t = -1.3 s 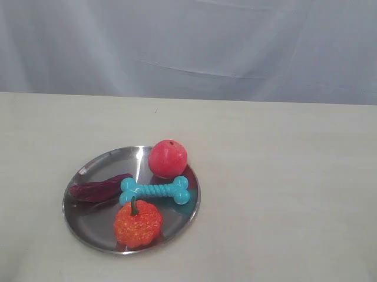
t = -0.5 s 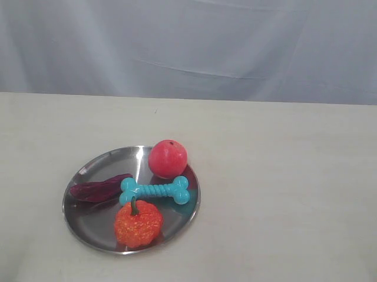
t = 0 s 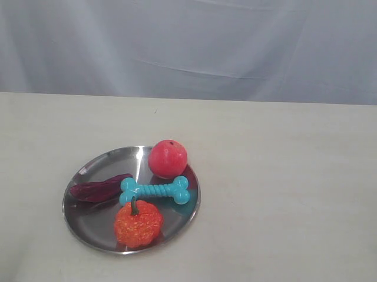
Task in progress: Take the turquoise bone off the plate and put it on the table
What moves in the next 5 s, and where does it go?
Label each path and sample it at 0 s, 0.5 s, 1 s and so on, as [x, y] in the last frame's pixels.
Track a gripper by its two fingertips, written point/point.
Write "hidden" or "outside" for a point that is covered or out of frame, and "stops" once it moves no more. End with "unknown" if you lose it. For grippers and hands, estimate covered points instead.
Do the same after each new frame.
robot's right gripper: outside outside outside outside [245, 131]/[245, 131] [180, 147]/[180, 147] [153, 181]/[153, 181] [146, 191]/[146, 191] [144, 196]/[147, 183] [146, 199]/[151, 176] [149, 205]/[154, 182]

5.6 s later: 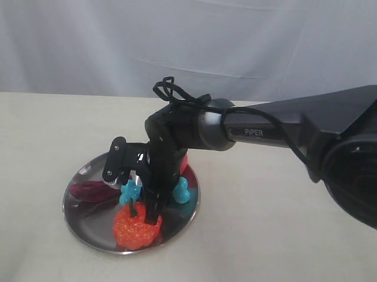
turquoise toy bone: [155, 192] [153, 192] [152, 181] [155, 169] [180, 156] [231, 160] [240, 180] [246, 194] [246, 197] [246, 201] [244, 204]
robot's right gripper: [153, 207]/[158, 185] [153, 202]/[156, 186] [152, 196]/[155, 182] [154, 178]/[158, 163] [172, 163]/[182, 148] [236, 164]/[251, 155] [241, 176]/[257, 174] [237, 191]/[253, 190] [238, 197]/[254, 196] [236, 203]/[252, 202] [236, 203]/[252, 201]

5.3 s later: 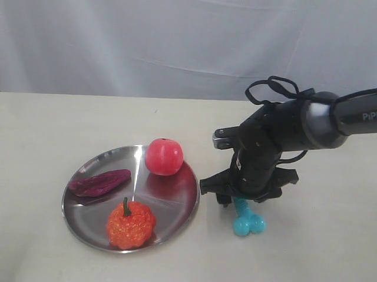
robot's right gripper: [226, 203]/[259, 199] [237, 174]/[279, 169] [287, 195]/[330, 188] [349, 208]/[349, 208] [332, 195]/[333, 195] [371, 169]/[371, 169] outside outside outside outside outside

